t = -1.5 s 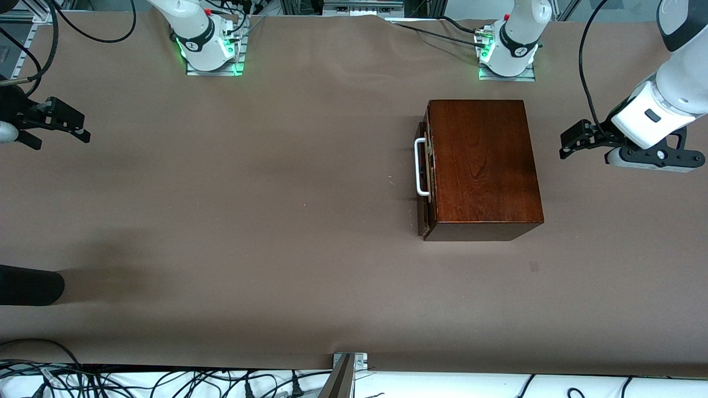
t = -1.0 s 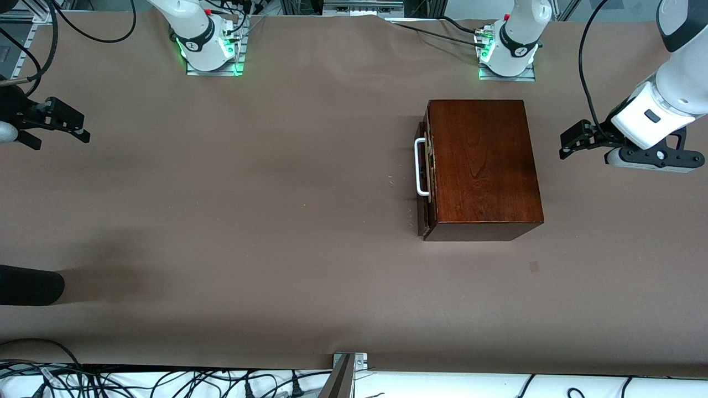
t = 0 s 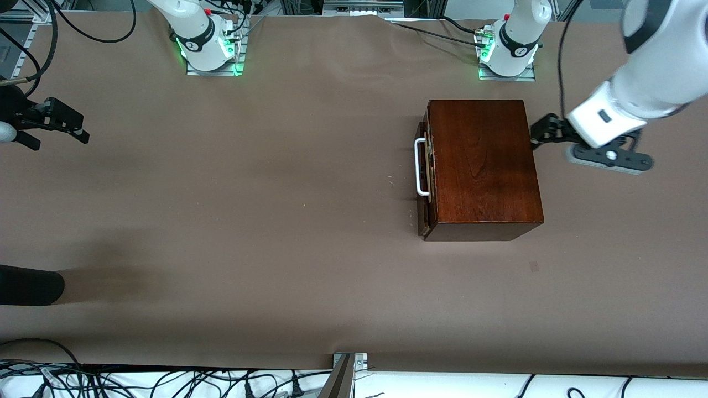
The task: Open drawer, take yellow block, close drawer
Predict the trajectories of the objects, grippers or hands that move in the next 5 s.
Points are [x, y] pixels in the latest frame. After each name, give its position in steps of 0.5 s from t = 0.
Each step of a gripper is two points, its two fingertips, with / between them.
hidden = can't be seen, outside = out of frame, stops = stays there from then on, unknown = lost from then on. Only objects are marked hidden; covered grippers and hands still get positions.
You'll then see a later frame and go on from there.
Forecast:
wooden drawer with white handle: [477, 168] [477, 168] [477, 168] [477, 168] [477, 168] [474, 168] [467, 168] [452, 168] [437, 168] stops
yellow block: hidden hidden hidden hidden hidden hidden [435, 146] [421, 146] [407, 146] stops
robot's left gripper: [534, 142]/[576, 151] [457, 160]/[496, 168] [403, 164]/[438, 161] [395, 163]/[426, 158] [394, 167]/[424, 162] [391, 170]/[420, 165] [380, 170]/[409, 166] [366, 171]/[395, 167] [350, 172]/[379, 168] [353, 169]/[382, 164] [363, 155]/[395, 149]
robot's right gripper: [41, 146]/[85, 140] [41, 146]/[86, 140] [40, 146]/[85, 140] [41, 146]/[86, 140] [41, 146]/[86, 140] [41, 146]/[86, 140] [42, 147]/[87, 141] [48, 158]/[92, 153] [48, 159]/[92, 153] [59, 157]/[101, 150] [63, 155]/[105, 148]

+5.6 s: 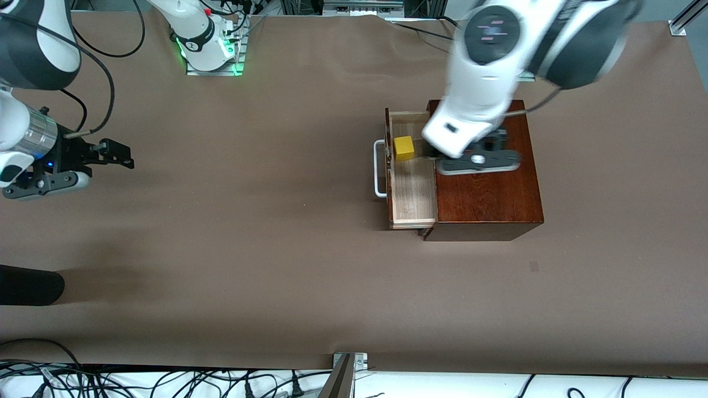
yellow block: [404, 147] [404, 147] [404, 147] [404, 147] [404, 147] [404, 147] [404, 147] [404, 147] [401, 144] [396, 136] [336, 154]
robot's left gripper: [441, 157]/[484, 153] [533, 165]/[577, 170] [558, 161]/[603, 165] [564, 155]/[608, 158] [564, 151]/[608, 154] [563, 150]/[606, 154] [563, 150]/[606, 154] [561, 150]/[604, 154] [561, 150]/[604, 154] [559, 146]/[602, 150] [539, 125]/[579, 144]
robot's right gripper: [92, 173]/[131, 165] [154, 175]/[188, 155] [269, 155]/[290, 124] [374, 142]/[382, 111] [410, 150]/[411, 122] [409, 157]/[408, 130] [403, 155]/[403, 128] [403, 159]/[402, 133] [402, 159]/[402, 143] [400, 147]/[401, 131] [326, 166]/[335, 147]

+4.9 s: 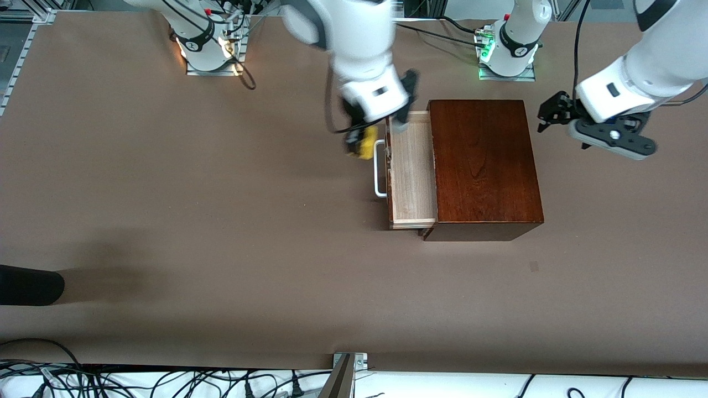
wooden drawer with white handle: [435, 168] [435, 168] [435, 168] [435, 168] [435, 168] [442, 168] [461, 168] [477, 168] stops
yellow block: [364, 143] [238, 188] [177, 186] [190, 196] [196, 203] stops
robot's left gripper: [545, 127]/[586, 142] [498, 117]/[523, 149] [426, 99]/[436, 136] [368, 127]/[370, 161] [362, 137]/[358, 167] [380, 144]/[377, 174] [404, 143]/[403, 174] [417, 146]/[418, 177] [430, 156]/[436, 190] [503, 154]/[531, 189] [553, 153]/[598, 173]
robot's right gripper: [351, 157]/[358, 138] [212, 198]/[233, 180] [160, 185]/[181, 175] [180, 199]/[198, 194] [187, 208]/[204, 205] [191, 208]/[207, 206] [172, 212]/[202, 207] [130, 180]/[167, 174] [113, 162]/[152, 156] [101, 166]/[141, 160] [97, 167]/[138, 161]

